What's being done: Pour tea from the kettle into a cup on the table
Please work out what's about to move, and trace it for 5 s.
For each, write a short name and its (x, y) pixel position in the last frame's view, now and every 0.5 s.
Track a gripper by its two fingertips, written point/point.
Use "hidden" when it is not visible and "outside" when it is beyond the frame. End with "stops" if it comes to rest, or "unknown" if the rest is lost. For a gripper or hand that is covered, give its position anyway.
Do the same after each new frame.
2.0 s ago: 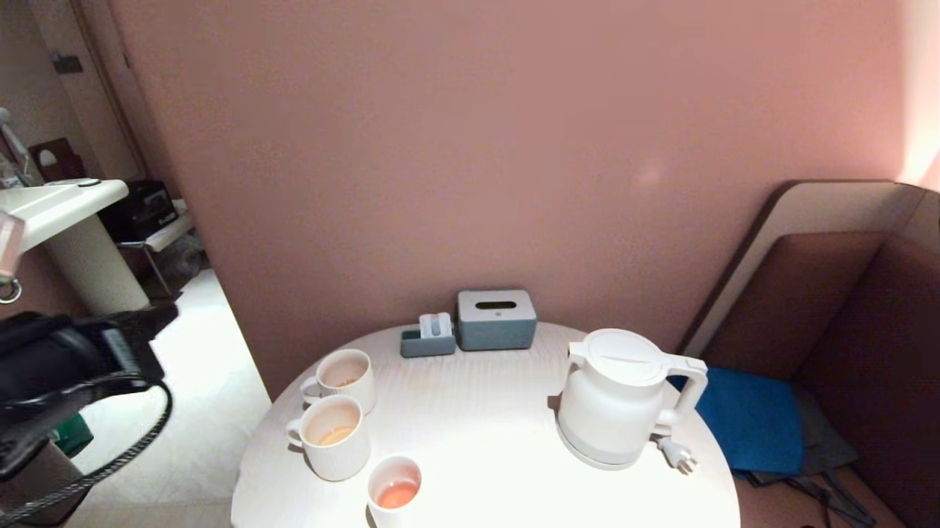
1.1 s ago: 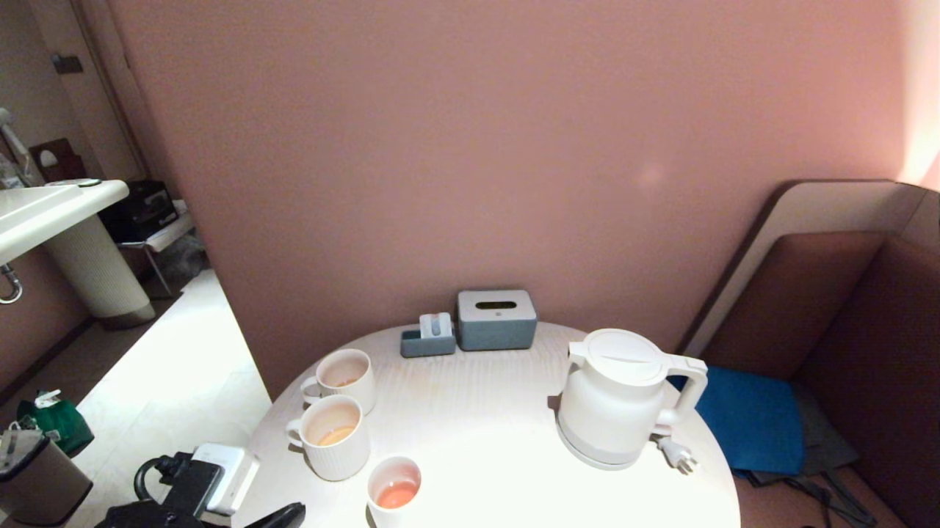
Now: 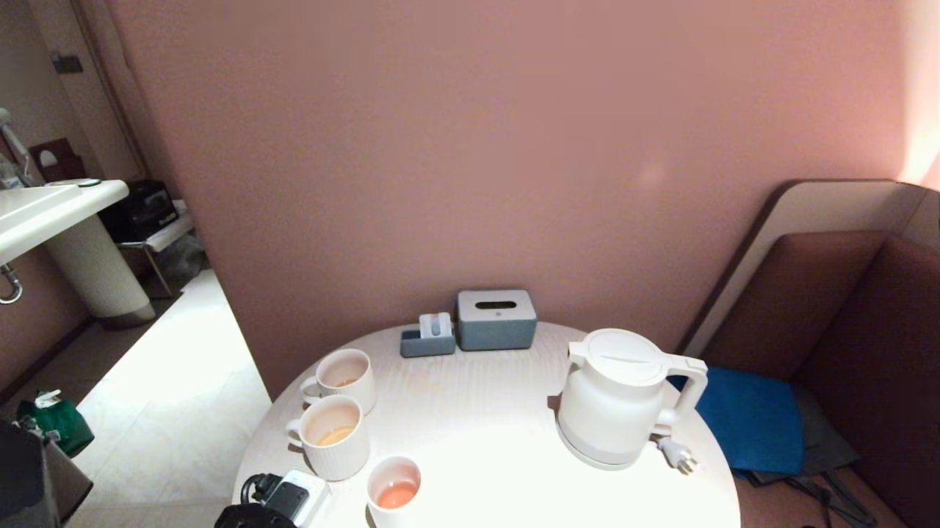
robot's left gripper: outside outside outside outside outside outside (362, 515)/outside (372, 480)/(438, 502) (376, 472)/(441, 493) (379, 464)/(443, 483) (377, 461)/(441, 479)

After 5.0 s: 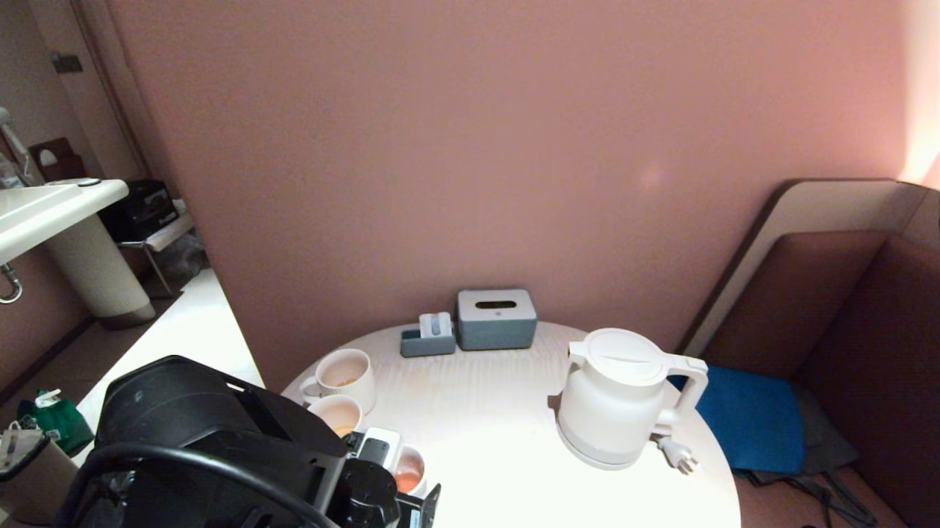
white mug of red tea: (401, 485) (401, 485) (399, 485) (397, 485) (387, 482) (372, 478) (356, 473) (328, 451) (292, 425) (250, 405) (229, 375)
robot's left gripper: (377, 461)/(441, 479) (375, 460)/(439, 477) (377, 462)/(435, 477) (382, 464)/(430, 477) (378, 457)/(428, 470) (360, 452)/(413, 466) (347, 447)/(402, 463) (319, 435)/(377, 449) (278, 409)/(335, 419) (229, 397)/(284, 402) (216, 358)/(270, 364)

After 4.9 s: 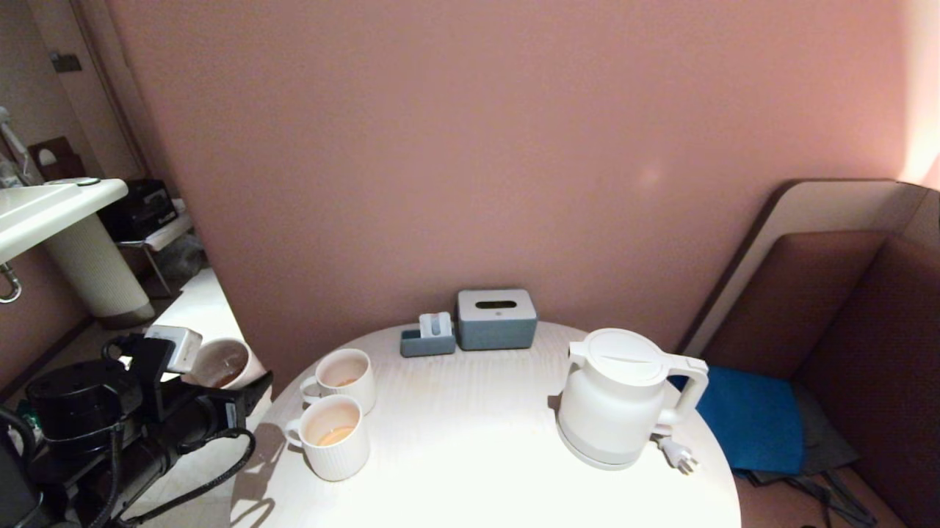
white mug of red tea: (228, 375) (240, 370) (252, 369) (257, 375) (261, 369) (263, 369) (270, 370) (273, 370) (276, 370) (286, 370) (289, 370)
robot's left gripper: (213, 361)/(268, 367) (225, 347)/(277, 357) (236, 350)/(284, 366) (242, 359)/(288, 376) (245, 350)/(288, 374) (249, 344)/(290, 371) (256, 345)/(295, 375) (260, 345)/(295, 379) (264, 346)/(295, 383) (277, 338)/(305, 378) (275, 338)/(301, 379)

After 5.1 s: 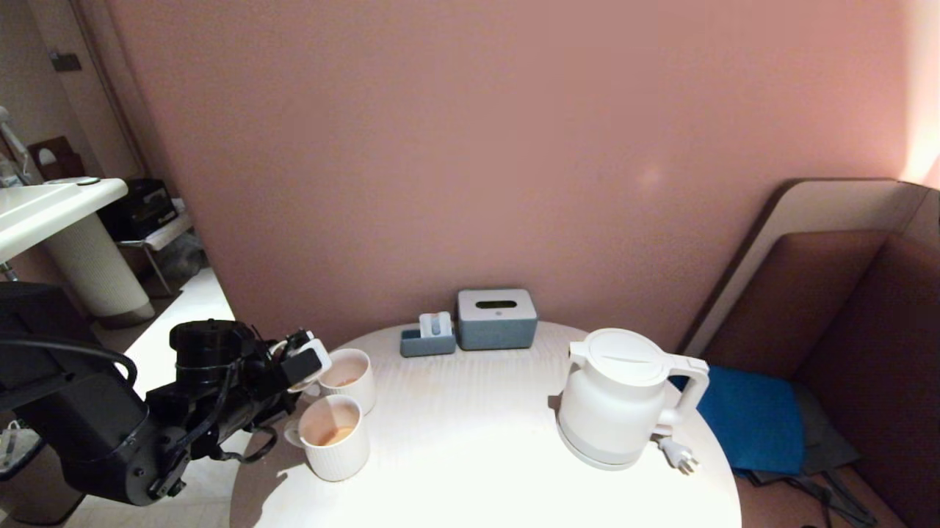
robot's left gripper: (275, 338)/(300, 379) (275, 336)/(296, 379) (282, 341)/(301, 386) (278, 341)/(294, 387) (281, 331)/(294, 376) (288, 327)/(299, 373) (291, 323)/(301, 369) (292, 321)/(301, 367) (293, 316)/(300, 362) (292, 319)/(300, 365) (282, 337)/(301, 381)

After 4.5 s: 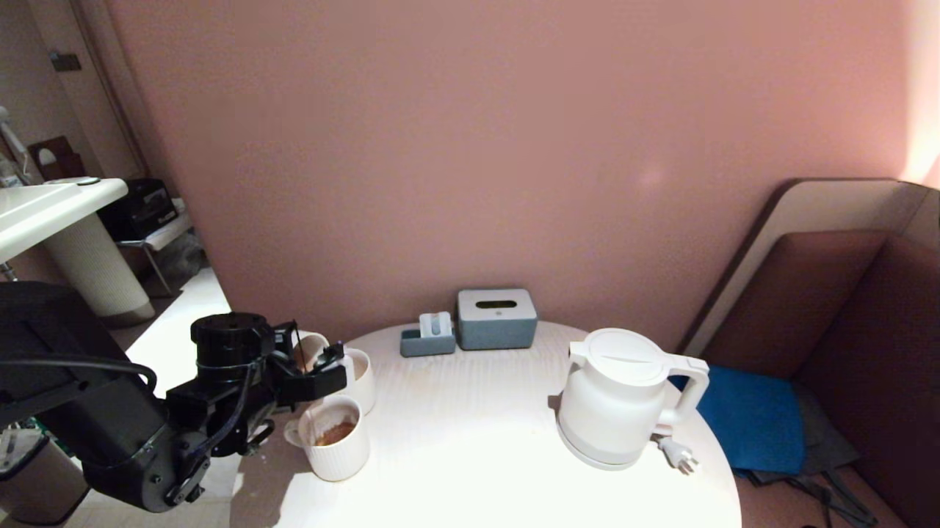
white mug of red tea: (301, 364) (301, 361) (300, 358) (301, 352) (307, 345) (312, 338) (318, 331) stops
robot's left gripper: (292, 319)/(300, 365) (281, 338)/(301, 382) (278, 347)/(311, 381) (280, 320)/(314, 352) (290, 302)/(319, 336) (295, 301)/(317, 338) (302, 292)/(321, 330) (309, 289)/(325, 327) (315, 290)/(327, 329) stops

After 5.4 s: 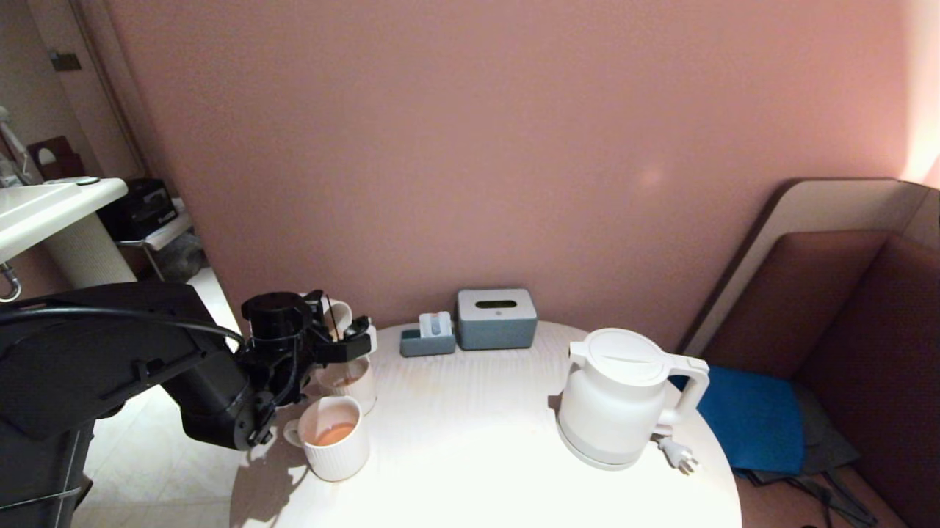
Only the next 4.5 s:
white mug of red tea: (323, 327) (320, 318) (318, 318) (314, 312) (311, 308) (310, 313) (312, 324) (307, 301) (355, 322) (380, 333)
robot's left gripper: (319, 287)/(325, 326) (319, 279)/(324, 317) (318, 280)/(323, 318) (314, 276)/(317, 314) (311, 271)/(315, 309) (308, 277)/(315, 315) (294, 289)/(319, 325) (288, 280)/(333, 303) (344, 289)/(398, 298) (383, 340)/(437, 349)

